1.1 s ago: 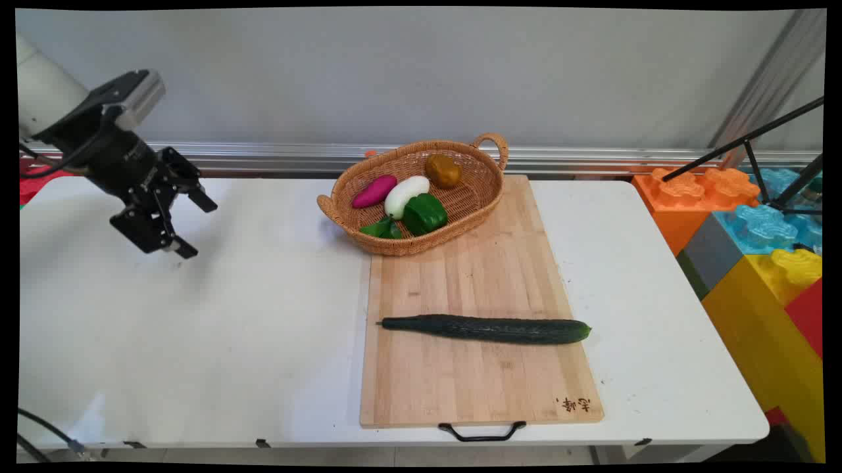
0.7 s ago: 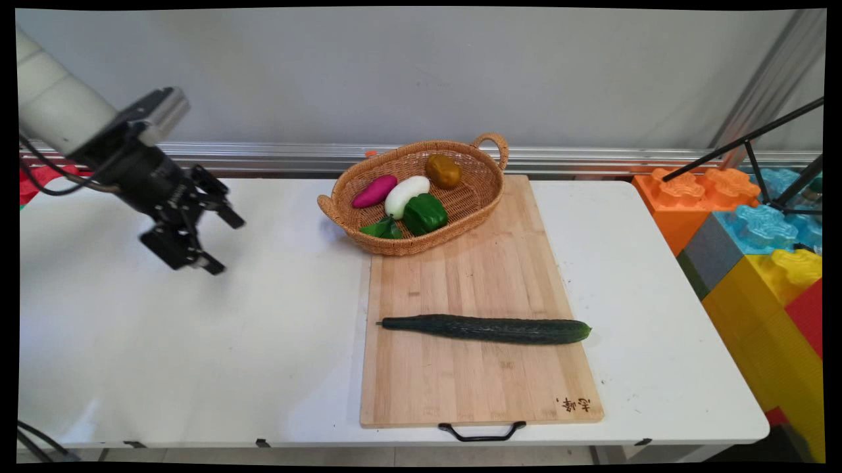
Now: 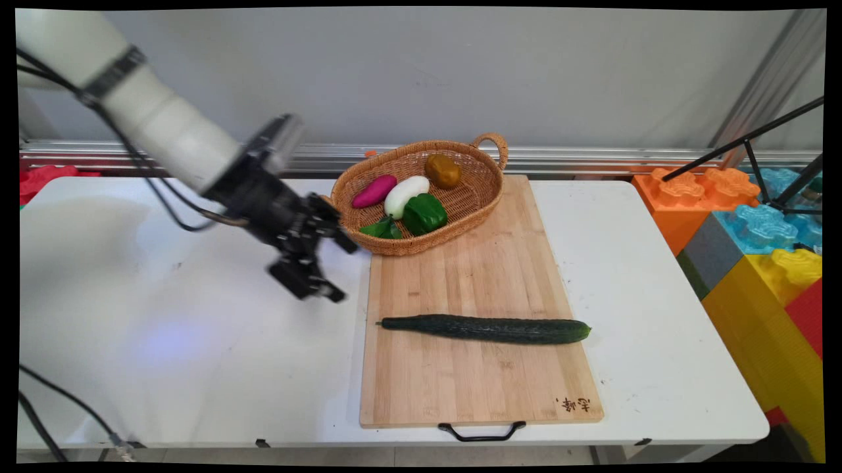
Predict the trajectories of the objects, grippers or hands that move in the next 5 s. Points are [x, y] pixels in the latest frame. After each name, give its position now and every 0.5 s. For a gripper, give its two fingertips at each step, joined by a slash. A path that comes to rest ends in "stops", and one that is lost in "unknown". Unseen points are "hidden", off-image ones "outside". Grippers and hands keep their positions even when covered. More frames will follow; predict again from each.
dark green cucumber: [485, 328] [485, 328] [485, 328] [485, 328] [485, 325] [489, 307] [499, 275] [494, 203] [444, 150] [411, 149] [388, 164]
black robot gripper: [354, 250]/[342, 298] [439, 271]/[426, 323] [480, 282]/[468, 337] [477, 286]/[470, 339] [464, 295]/[461, 334] [467, 296]/[466, 317] [473, 267]/[473, 286] [468, 202]/[468, 220] [428, 157]/[424, 173] [406, 158]/[400, 172] [392, 173]/[387, 185]

